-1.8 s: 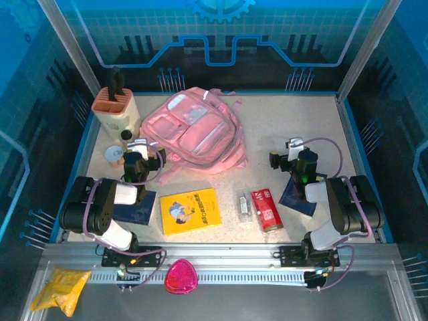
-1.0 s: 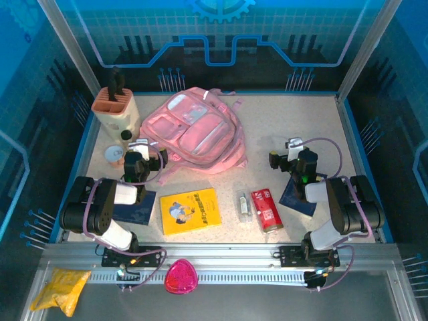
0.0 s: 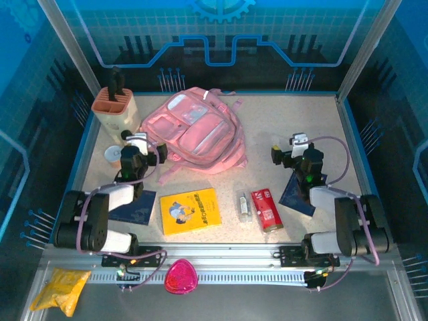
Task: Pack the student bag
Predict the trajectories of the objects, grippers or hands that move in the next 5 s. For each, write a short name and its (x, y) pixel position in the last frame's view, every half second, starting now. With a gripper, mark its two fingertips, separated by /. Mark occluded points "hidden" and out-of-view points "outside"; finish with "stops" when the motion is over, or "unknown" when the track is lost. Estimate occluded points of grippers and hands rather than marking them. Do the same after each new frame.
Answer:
pink backpack: (195, 130) (195, 130) (195, 130) (195, 130) (195, 130) (195, 130) (197, 132) (201, 135) (208, 142) (208, 142) (211, 141)
robot's left gripper: (139, 144)/(161, 144) (129, 140)/(151, 133) (137, 157)/(154, 142) (182, 164)/(203, 158) (222, 153)/(243, 156) (233, 146)/(247, 149) (239, 149)/(241, 149) (250, 159)/(251, 159) (244, 170)/(250, 175) (214, 156)/(228, 157) (185, 178)/(198, 169)
robot's right gripper: (277, 146)/(299, 142) (303, 135)/(324, 145) (279, 140)/(297, 150) (251, 160)/(271, 166) (256, 165)/(276, 172) (265, 159)/(283, 168) (267, 157)/(285, 166) (273, 155)/(292, 164) (274, 156)/(293, 166) (261, 145)/(279, 154) (246, 156)/(261, 160)

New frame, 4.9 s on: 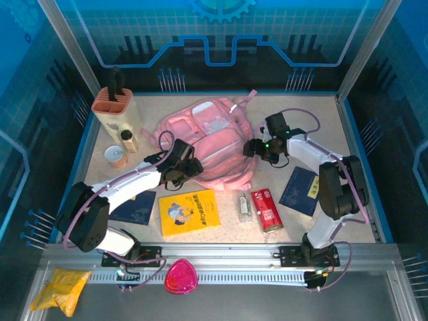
pink backpack: (208, 142) (224, 136) (240, 130) (242, 133) (242, 133) (242, 132) (241, 131) (238, 127) (236, 131) stops
robot's left gripper: (185, 177)/(198, 170) (194, 178)/(204, 170) (198, 149)/(207, 142) (185, 143)/(199, 133) (213, 165)/(230, 157) (237, 171)/(253, 165) (233, 171)/(249, 167) (217, 161)/(233, 158) (198, 148)/(214, 146) (218, 163)/(232, 164) (241, 172)/(254, 176)
robot's right gripper: (246, 154)/(261, 159) (249, 155)/(254, 156) (252, 156)/(253, 156) (229, 162)/(243, 165) (262, 147)/(280, 157) (270, 149)/(281, 159) (273, 145)/(274, 147) (266, 141)/(266, 142) (255, 154)/(255, 154) stops

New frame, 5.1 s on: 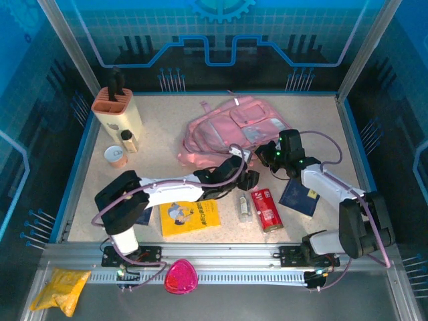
pink backpack: (234, 133) (233, 133) (232, 134) (232, 134) (231, 134) (230, 134) (229, 135) (228, 135) stops
robot's left gripper: (243, 170)/(256, 175) (239, 166)/(250, 170) (241, 164)/(248, 167) (245, 163)/(246, 163) (244, 163)/(244, 163) (243, 166)/(243, 166) (240, 166)/(250, 170) (234, 160)/(243, 162) (236, 159)/(237, 159) (235, 162)/(236, 162) (233, 165)/(233, 165)
robot's right gripper: (256, 153)/(256, 153) (253, 153)/(253, 153) (253, 153)/(254, 153) (253, 153)/(254, 154) (253, 153)/(254, 153) (253, 153)/(253, 154) (250, 155)/(250, 156) (246, 153)/(246, 154) stops

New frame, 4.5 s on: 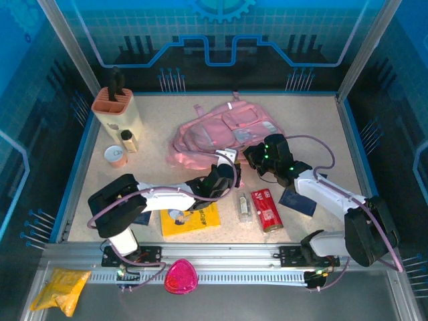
robot's left gripper: (235, 162)/(236, 162) (233, 165)/(233, 165) (228, 166)/(228, 166) (227, 166)/(227, 166) (229, 168)/(229, 168) (232, 168)/(233, 168) (234, 170)/(235, 170) (230, 170)/(230, 170) (229, 168)/(229, 168) (237, 169)/(237, 169) (241, 172)/(241, 172)
robot's right gripper: (245, 153)/(246, 153) (246, 153)/(246, 154) (250, 151)/(250, 152) (253, 143)/(253, 144) (252, 142)/(260, 152) (238, 155)/(246, 167) (242, 158)/(243, 160) (251, 152)/(251, 152) (254, 141)/(256, 144) (253, 146)/(263, 157) (243, 159)/(249, 168)

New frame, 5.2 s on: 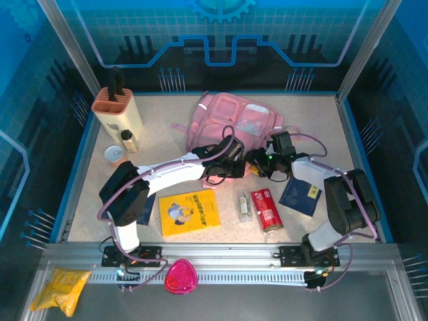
robot's left gripper: (241, 172)/(241, 172) (241, 173)/(242, 173) (232, 170)/(232, 170) (222, 166)/(222, 166) (220, 167)/(221, 167) (220, 173)/(220, 173) (219, 175)/(223, 175) (221, 175)/(222, 175) (221, 173)/(221, 173) stops
robot's right gripper: (244, 160)/(250, 168) (249, 162)/(249, 162) (253, 157)/(253, 157) (255, 152)/(255, 152) (256, 149)/(257, 150) (256, 151)/(265, 157) (248, 161)/(259, 168) (241, 164)/(251, 171) (239, 162)/(250, 170) (234, 159)/(245, 167) (242, 165)/(242, 165)

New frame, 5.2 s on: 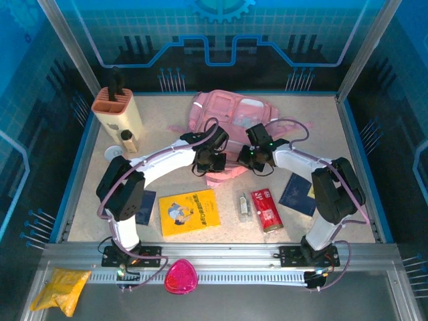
robot's left gripper: (217, 169)/(217, 169) (214, 166)/(215, 166) (214, 163)/(214, 163) (212, 160)/(213, 160) (210, 158)/(210, 158) (204, 166)/(204, 166) (195, 168)/(205, 167) (197, 169)/(206, 171) (201, 165)/(205, 166) (202, 165)/(203, 165) (196, 161)/(196, 161)
robot's right gripper: (242, 163)/(242, 163) (244, 159)/(244, 159) (247, 154)/(247, 154) (249, 150)/(249, 150) (251, 148)/(251, 148) (246, 157)/(261, 165) (232, 165)/(249, 174) (229, 164)/(245, 174) (226, 163)/(239, 172) (231, 163)/(236, 166) (244, 159)/(244, 159)

